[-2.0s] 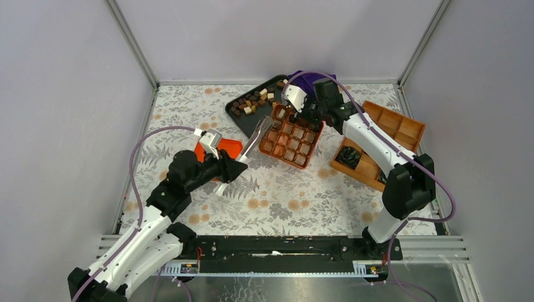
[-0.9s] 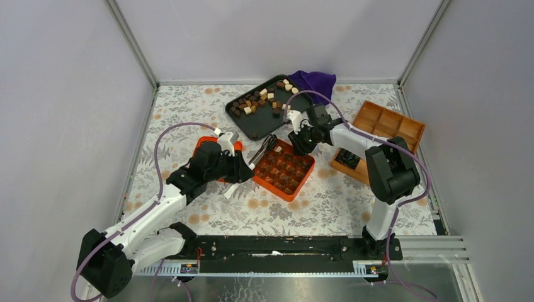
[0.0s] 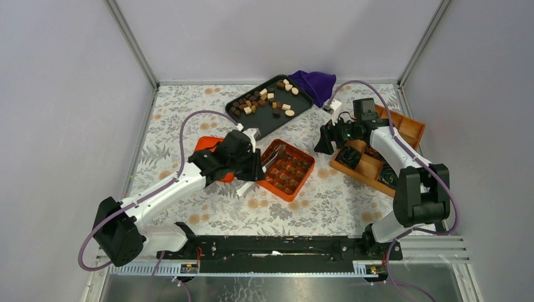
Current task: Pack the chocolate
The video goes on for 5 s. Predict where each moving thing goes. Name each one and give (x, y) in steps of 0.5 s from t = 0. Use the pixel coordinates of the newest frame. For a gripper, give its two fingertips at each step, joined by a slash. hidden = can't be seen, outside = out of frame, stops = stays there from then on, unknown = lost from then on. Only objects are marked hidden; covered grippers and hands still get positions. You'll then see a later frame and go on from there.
metal tongs with white handle: (260, 170) (262, 172) (262, 172) (261, 171) (257, 146) (255, 137) (257, 148) (252, 148) (250, 139) (253, 135) (254, 135)
robot's left gripper: (259, 176)/(265, 177) (260, 178)/(265, 179) (260, 178)/(265, 179) (258, 177)/(266, 178) (258, 150)/(265, 151) (253, 139)/(259, 141) (256, 155)/(260, 157) (252, 155)/(256, 157) (248, 146)/(252, 147) (253, 138)/(257, 139) (254, 141)/(258, 141)
robot's right gripper: (315, 149)/(323, 140) (314, 150)/(323, 140) (313, 150)/(323, 140) (313, 150)/(322, 140) (318, 148)/(327, 138) (327, 142)/(337, 134) (325, 147)/(334, 138) (326, 152)/(335, 142) (338, 155)/(348, 144) stops

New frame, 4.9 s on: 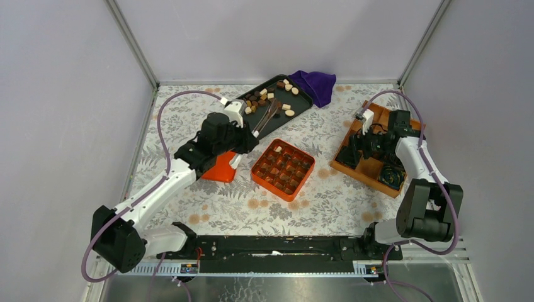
metal tongs with white handle: (255, 134) (253, 138) (253, 140) (252, 142) (248, 137) (247, 133) (251, 133) (256, 129) (259, 123) stops
robot's left gripper: (254, 139)/(258, 140) (253, 143)/(256, 145) (252, 145)/(255, 147) (252, 152)/(255, 154) (246, 146)/(250, 146) (244, 139)/(247, 139) (249, 138)/(252, 138) (252, 134)/(256, 134) (253, 125)/(259, 126) stops
robot's right gripper: (338, 157)/(348, 148) (341, 173)/(352, 163) (347, 178)/(359, 168) (352, 180)/(365, 171) (357, 179)/(371, 172) (359, 179)/(373, 172) stops

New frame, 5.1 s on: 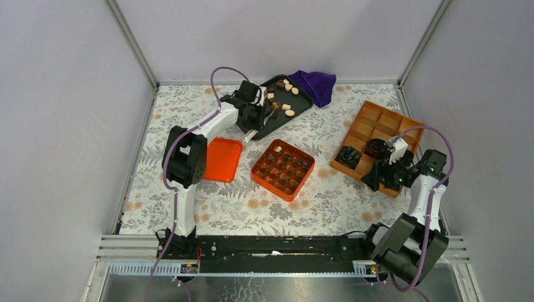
metal tongs with white handle: (261, 123) (259, 117) (257, 119) (250, 140) (255, 174) (261, 184) (267, 184) (272, 184) (274, 185) (275, 176) (271, 160)
dark chocolate piece: (275, 114) hidden hidden hidden hidden (286, 161) (288, 160) (289, 161) (289, 164) stops
robot's left gripper: (256, 128)/(261, 129) (256, 127)/(261, 127) (253, 123)/(258, 123) (248, 142)/(253, 142) (252, 184)/(256, 185) (260, 191)/(265, 192) (263, 187)/(268, 189) (269, 186)/(274, 187) (271, 188)/(277, 190) (271, 188)/(278, 190) (262, 155)/(268, 155)
robot's right gripper: (362, 178)/(377, 171) (362, 178)/(377, 171) (362, 178)/(377, 171) (361, 178)/(375, 171) (359, 176)/(373, 169) (347, 170)/(359, 160) (342, 171)/(354, 159) (343, 171)/(355, 159) (343, 172)/(355, 160) (343, 172)/(355, 159) (335, 174)/(346, 159)

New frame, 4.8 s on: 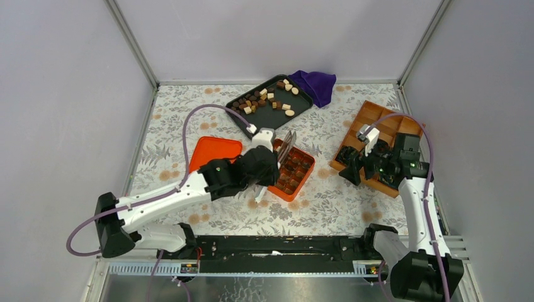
metal tongs with white handle: (276, 167) (262, 146) (264, 130) (274, 121) (278, 121) (277, 120) (277, 121) (278, 120) (272, 116) (271, 139) (273, 162)
brown chocolate piece: (279, 106) (279, 106) (279, 106) (279, 106) hidden hidden hidden hidden hidden (290, 122) (293, 136)
robot's left gripper: (272, 171)/(278, 172) (253, 145)/(259, 146) (258, 131)/(264, 131) (267, 124)/(273, 124) (269, 126)/(276, 125) (269, 124)/(275, 123) (268, 124)/(274, 123) (269, 123)/(275, 123) (264, 123)/(269, 122) (263, 138)/(269, 138) (273, 195)/(278, 197)

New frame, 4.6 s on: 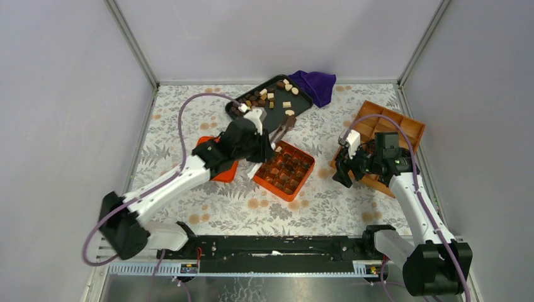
metal tongs with white handle: (271, 148) (273, 168) (275, 188) (277, 198) (279, 193) (279, 190) (281, 192) (274, 187) (257, 181) (255, 185) (255, 186)
brown chocolate piece: (290, 122) (294, 141) (297, 159) (300, 170) stops
robot's left gripper: (268, 151)/(273, 152) (275, 204)/(280, 206) (273, 206)/(278, 209) (273, 205)/(279, 207) (275, 197)/(281, 199) (275, 199)/(281, 201) (275, 197)/(283, 200) (271, 192)/(278, 194) (255, 185)/(262, 187) (252, 192)/(257, 193) (256, 193)/(261, 194)
robot's right gripper: (333, 178)/(344, 163) (332, 178)/(343, 163) (332, 178)/(343, 163) (332, 179)/(343, 164) (332, 179)/(343, 164) (332, 179)/(343, 164) (332, 179)/(343, 164) (330, 181)/(339, 164) (317, 168)/(322, 154) (313, 163)/(319, 152) (305, 161)/(311, 153)

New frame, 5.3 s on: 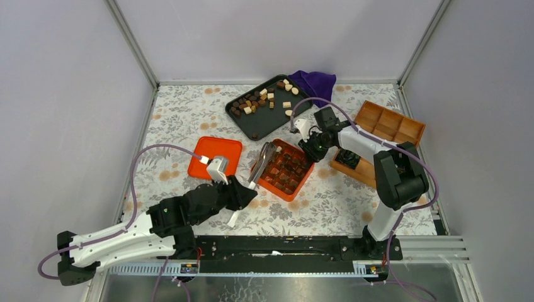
orange compartment box: (283, 169) (291, 169) (299, 159) (303, 150) (300, 162) (298, 179) (292, 184) stops
metal tongs with white handle: (251, 184) (246, 185) (246, 182) (249, 177) (252, 175) (254, 171) (250, 162) (251, 137) (259, 122) (266, 114) (266, 112)
dark chocolate piece: (290, 166) (297, 165) (306, 154) (310, 144) (308, 158) (304, 176) (299, 181) stops
brown chocolate piece: (299, 169) (308, 168) (317, 157) (322, 148) (319, 161) (316, 180) (309, 186) stops
robot's left gripper: (252, 191)/(257, 192) (247, 193)/(251, 194) (246, 189)/(250, 190) (249, 185)/(253, 186) (253, 183)/(257, 185) (259, 181)/(263, 182) (252, 168)/(257, 168) (248, 146)/(253, 146) (257, 129)/(263, 128) (258, 121)/(265, 121) (258, 119)/(264, 119)
robot's right gripper: (308, 161)/(310, 158) (314, 151)/(314, 150) (322, 136)/(323, 134) (326, 128)/(327, 127) (325, 138)/(326, 136) (321, 166)/(322, 165) (316, 172)/(318, 169) (314, 160)/(324, 148) (318, 162)/(330, 148) stops

